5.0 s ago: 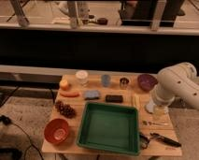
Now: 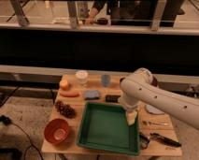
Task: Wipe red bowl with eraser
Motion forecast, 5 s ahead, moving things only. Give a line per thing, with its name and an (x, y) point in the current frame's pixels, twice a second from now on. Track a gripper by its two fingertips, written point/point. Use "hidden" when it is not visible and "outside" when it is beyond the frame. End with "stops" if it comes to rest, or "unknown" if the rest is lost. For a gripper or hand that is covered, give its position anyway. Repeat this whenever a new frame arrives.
robot's right gripper: (130, 122)/(119, 101) (118, 115)/(107, 96) (109, 108)/(97, 91) (102, 106)/(95, 97) (93, 104)/(91, 103) (93, 105)/(92, 104) (89, 107)/(88, 106) (86, 110)/(85, 109) (87, 112)/(82, 106) (92, 113)/(79, 98) (92, 110)/(78, 95)

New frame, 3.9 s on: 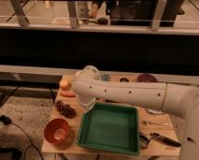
robot's right gripper: (86, 112)/(82, 108) (91, 113)/(79, 100) (92, 111)/(78, 95) (90, 107)/(76, 92) (89, 104)/(78, 89) (90, 100)/(80, 85) (91, 97)/(82, 82) (91, 97)/(83, 82) (92, 97)/(84, 83) (96, 99)/(88, 85) (96, 101)/(88, 87)

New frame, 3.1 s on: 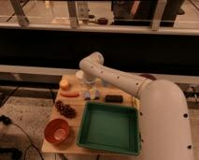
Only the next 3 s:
robot's right gripper: (91, 97)/(82, 82) (91, 97)/(82, 82) (93, 98)/(84, 83) (96, 99)/(88, 85) (95, 101)/(88, 88) (94, 103)/(87, 89) (92, 99)/(89, 93)

